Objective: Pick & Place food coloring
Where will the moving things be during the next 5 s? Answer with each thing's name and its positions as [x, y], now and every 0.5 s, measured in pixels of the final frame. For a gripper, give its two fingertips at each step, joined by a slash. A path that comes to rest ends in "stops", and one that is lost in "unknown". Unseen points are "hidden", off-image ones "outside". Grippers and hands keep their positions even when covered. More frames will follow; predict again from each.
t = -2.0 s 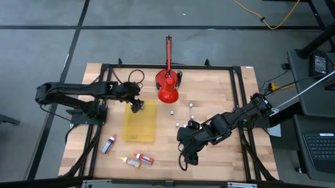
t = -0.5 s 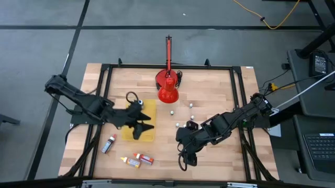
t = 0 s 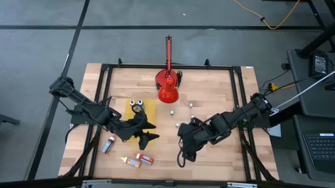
robot's right gripper: [181, 150]/[185, 136] [195, 140]/[200, 127] [200, 134]/[208, 124] [204, 139]/[214, 133] [206, 140]/[213, 133] [204, 138]/[210, 130] [197, 137]/[203, 128] [196, 136]/[201, 127] [197, 135]/[200, 130] stops

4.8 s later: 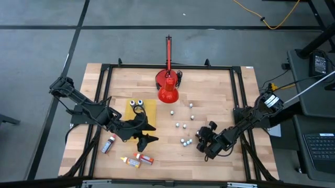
small white-capped food coloring bottle: [198, 133] [198, 133] [197, 136] [191, 138] [186, 133] [171, 130] [160, 124] [156, 121] stops
robot's left gripper: [156, 130]/[158, 139] [156, 130]/[158, 139] [156, 130]/[158, 139] [156, 130]/[158, 139] [158, 135]/[158, 143] [155, 121]/[154, 131] [156, 119]/[154, 130] [156, 115]/[155, 126] [157, 117]/[156, 125] stops
robot's right gripper: [195, 134]/[198, 131] [196, 135]/[198, 133] [196, 137]/[197, 135] [188, 140]/[189, 137] [183, 136]/[184, 133] [168, 133]/[169, 130] [155, 125]/[156, 122] stops

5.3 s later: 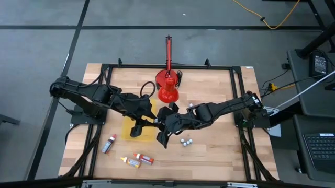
small white-capped food coloring bottle: [157, 122] [157, 121] [157, 121] [157, 121] [157, 121] [158, 121] [153, 120] [143, 117] [142, 123] [145, 130] [147, 133]
robot's left gripper: [157, 120]/[156, 126] [155, 119]/[154, 125] [157, 116]/[156, 122] [158, 117]/[157, 123] [158, 119]/[157, 121] [158, 119]/[157, 121] [152, 116]/[152, 118] [142, 109]/[143, 111] [142, 122]/[143, 124] [144, 128]/[145, 130] [148, 134]/[148, 135]
robot's right gripper: [153, 124]/[154, 121] [154, 123]/[155, 120] [153, 123]/[155, 120] [154, 123]/[155, 120] [154, 123]/[155, 120] [153, 124]/[155, 119] [155, 128]/[159, 117] [160, 130]/[164, 119] stops

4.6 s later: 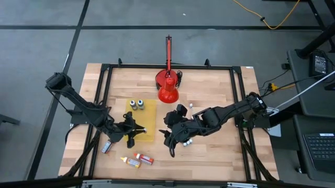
robot's left gripper: [145, 129]/[145, 131] [149, 134]/[149, 136] [149, 135]/[149, 136] [149, 133]/[150, 137] [145, 128]/[146, 135] [147, 120]/[146, 129] [148, 115]/[148, 123] stops
robot's right gripper: [160, 131]/[164, 120] [160, 131]/[164, 120] [161, 131]/[165, 120] [161, 131]/[166, 120] [164, 130]/[169, 119] [184, 131]/[193, 123] [197, 131]/[206, 125] [204, 130]/[210, 124] [199, 127]/[204, 120] [194, 120]/[198, 113] [192, 121]/[196, 114]

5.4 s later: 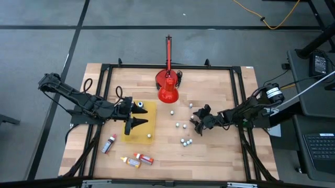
small white-capped food coloring bottle: [192, 118] [192, 118] [193, 117] [191, 117] [185, 111] [170, 108] [160, 109] [156, 111] [155, 111] [152, 113] [145, 115]
robot's left gripper: [148, 112]/[148, 121] [148, 112]/[148, 121] [148, 113]/[148, 121] [148, 110]/[148, 119] [144, 102]/[144, 112] [152, 102]/[152, 112] [156, 103]/[156, 114] [156, 107]/[155, 115] [156, 108]/[156, 112] [156, 108]/[156, 111] [145, 106]/[145, 108]
robot's right gripper: [190, 120]/[193, 114] [191, 120]/[193, 116] [191, 120]/[192, 118] [190, 122]/[191, 120] [183, 115]/[184, 112] [169, 110]/[170, 107] [153, 114]/[154, 112] [153, 115]/[154, 112] [153, 115]/[154, 112] [152, 116]/[154, 110] [158, 122]/[163, 109]

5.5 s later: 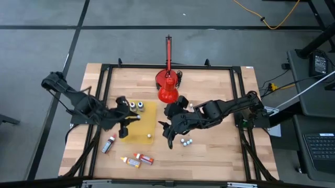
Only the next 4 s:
small white-capped food coloring bottle: [139, 118] [141, 126] [143, 132] [146, 134] [147, 136] [147, 137] [145, 140] stops
robot's left gripper: [140, 116]/[140, 119] [142, 127]/[142, 130] [143, 130]/[143, 133] [147, 134]/[147, 136] [147, 135]/[147, 137] [147, 135]/[147, 139] [143, 135]/[144, 142] [144, 126]/[144, 134] [142, 119]/[141, 127]
robot's right gripper: [159, 123]/[165, 110] [159, 124]/[165, 112] [160, 125]/[165, 112] [161, 124]/[167, 112] [161, 125]/[167, 112] [161, 125]/[167, 113] [170, 121]/[177, 109] [186, 121]/[196, 113] [194, 122]/[202, 116]

